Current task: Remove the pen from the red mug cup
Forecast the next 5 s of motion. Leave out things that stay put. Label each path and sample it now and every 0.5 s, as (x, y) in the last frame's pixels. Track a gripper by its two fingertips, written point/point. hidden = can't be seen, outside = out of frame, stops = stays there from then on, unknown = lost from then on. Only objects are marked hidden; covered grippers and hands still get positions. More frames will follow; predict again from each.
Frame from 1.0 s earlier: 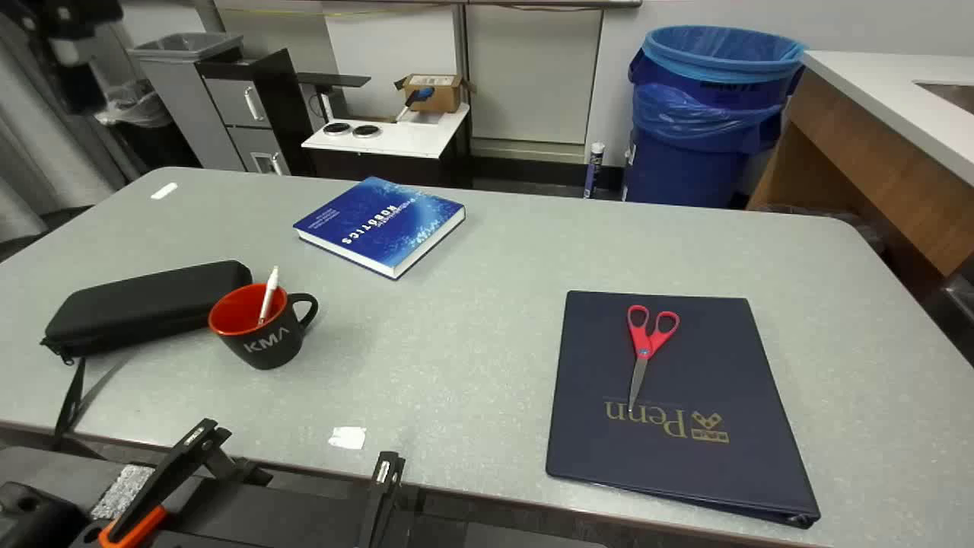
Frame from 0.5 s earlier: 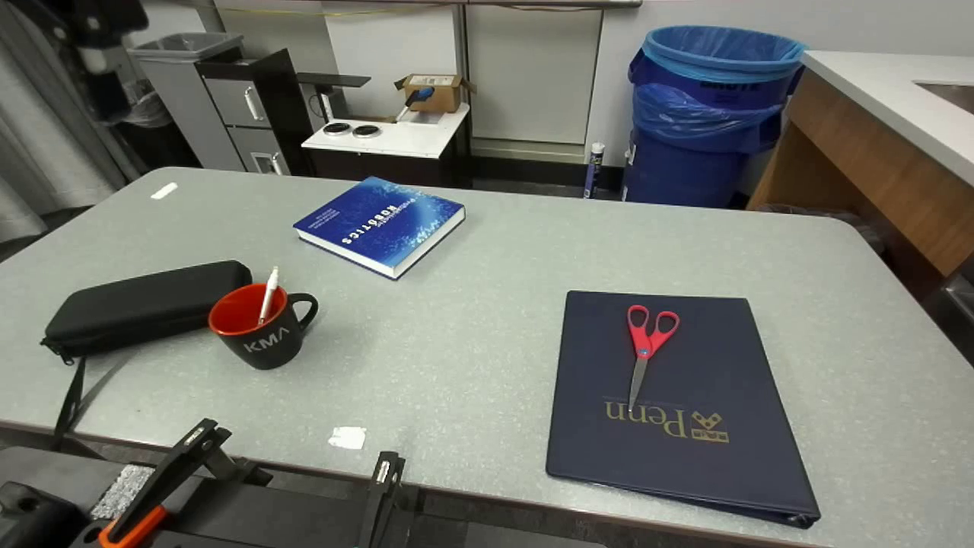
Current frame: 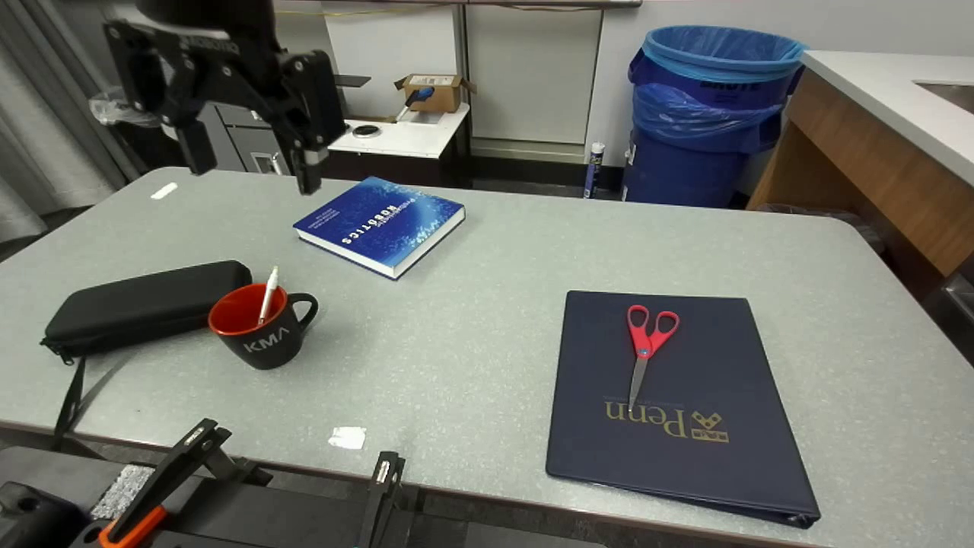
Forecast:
white and silver pen: (265, 309) (265, 309) (265, 309) (265, 309) (265, 309) (265, 309) (265, 309) (265, 309) (265, 309) (263, 299) (260, 278)
black two-finger gripper: (202, 172)/(309, 193) (226, 188)/(320, 206) (250, 204)/(332, 218) (265, 221)/(337, 232) (245, 244)/(316, 253) (227, 267)/(297, 273) (233, 269)/(293, 274) (240, 272)/(290, 275) (255, 274)/(284, 275) (265, 261)/(276, 261) (255, 235)/(267, 233)

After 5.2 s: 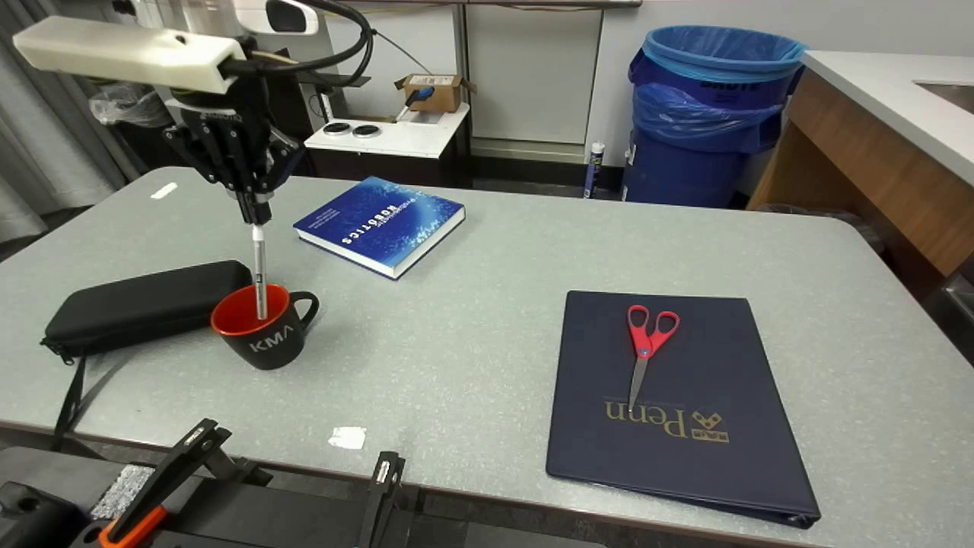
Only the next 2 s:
white and silver pen: (259, 269) (324, 302) (383, 317) (395, 333) (405, 338)
black two-finger gripper: (251, 224)/(263, 222) (315, 254)/(327, 253) (380, 276)/(390, 274) (401, 286)/(417, 287) (396, 275)/(431, 283)

